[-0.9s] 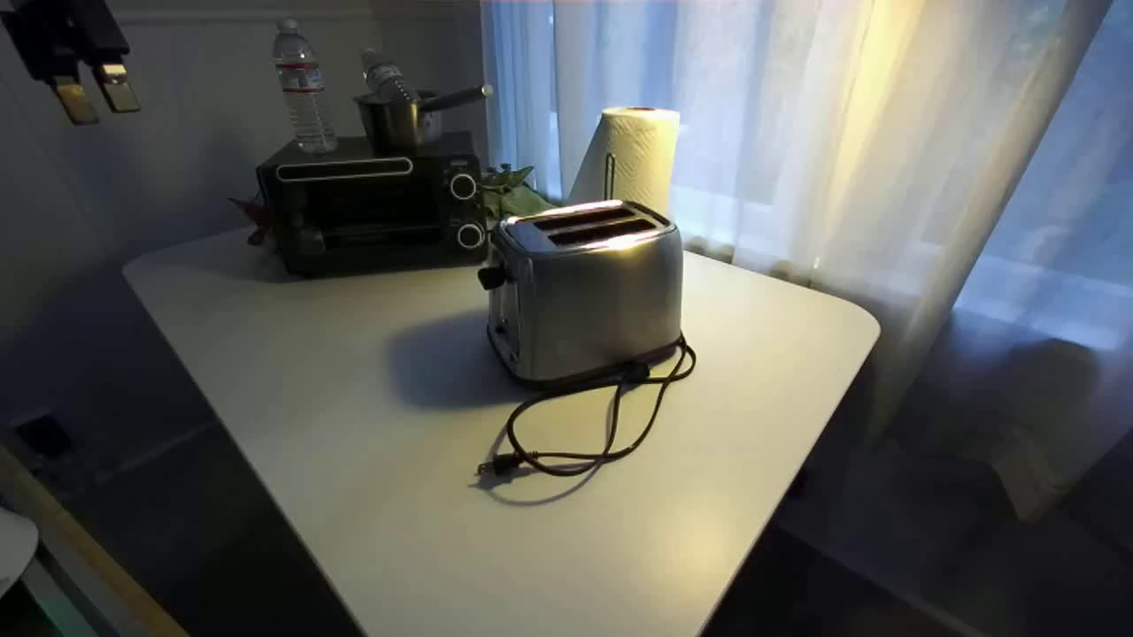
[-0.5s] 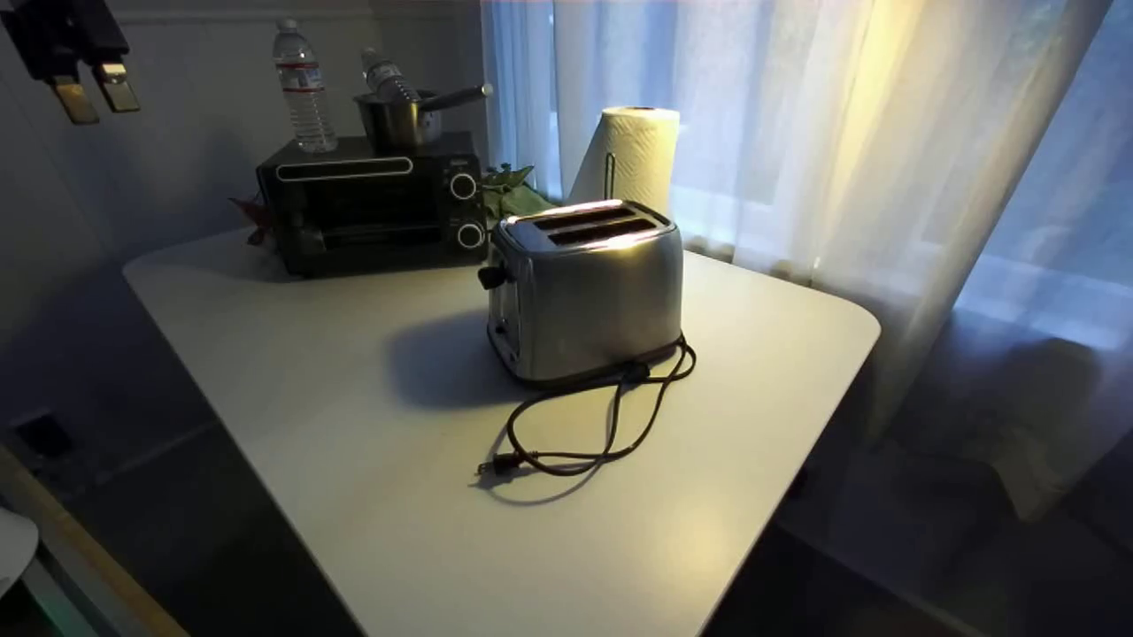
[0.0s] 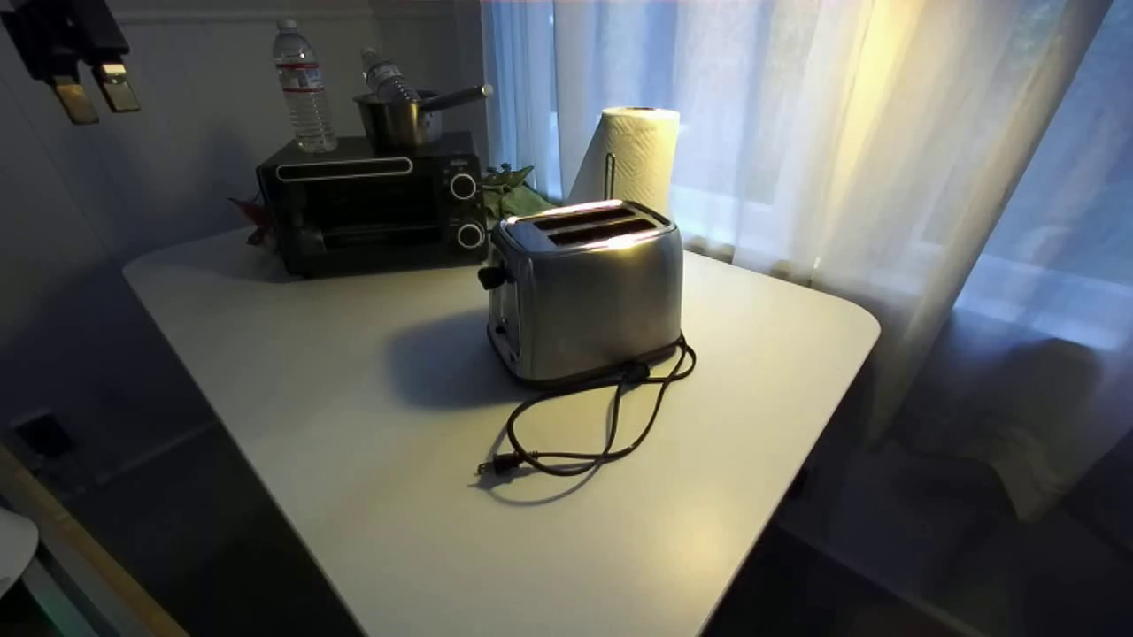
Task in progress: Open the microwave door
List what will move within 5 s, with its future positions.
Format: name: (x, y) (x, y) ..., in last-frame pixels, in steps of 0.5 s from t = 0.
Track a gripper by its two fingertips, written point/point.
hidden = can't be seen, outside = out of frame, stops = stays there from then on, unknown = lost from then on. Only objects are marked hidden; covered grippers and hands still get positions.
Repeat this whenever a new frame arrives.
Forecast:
gripper: (127, 110)/(93, 123) (128, 110)/(93, 121) (161, 75)/(127, 59) (248, 121)/(233, 91) (318, 164)/(316, 131) (326, 166)/(325, 134) (341, 189)/(339, 157) (353, 198)/(350, 164) (360, 209)/(357, 176) (370, 222)/(369, 190) (387, 245)/(379, 211)

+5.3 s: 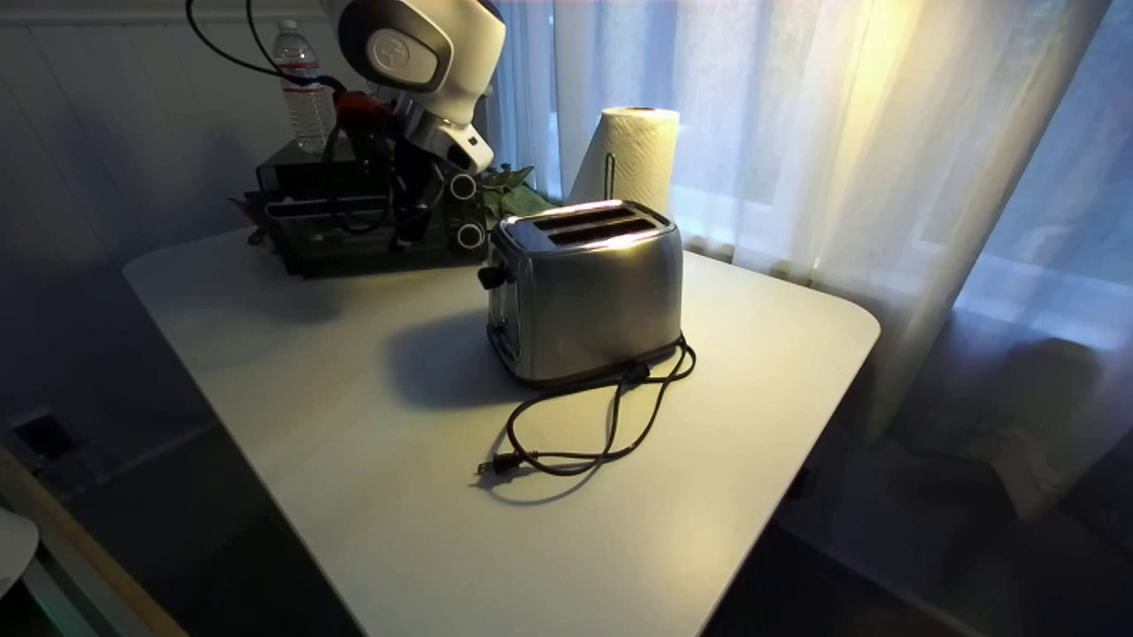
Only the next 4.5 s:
black toaster oven glass door: (358, 234) (358, 235) (358, 236) (357, 238) (357, 241) (356, 244) (356, 249) (356, 257) (357, 270) (358, 280)
gripper: (394, 254)/(378, 218) (399, 260)/(376, 221) (397, 261)/(373, 219) (384, 261)/(372, 216) (378, 264)/(376, 220) (383, 266)/(381, 221) (389, 271)/(385, 228) (402, 267)/(397, 229) (398, 263)/(392, 229) (372, 217)/(360, 190)

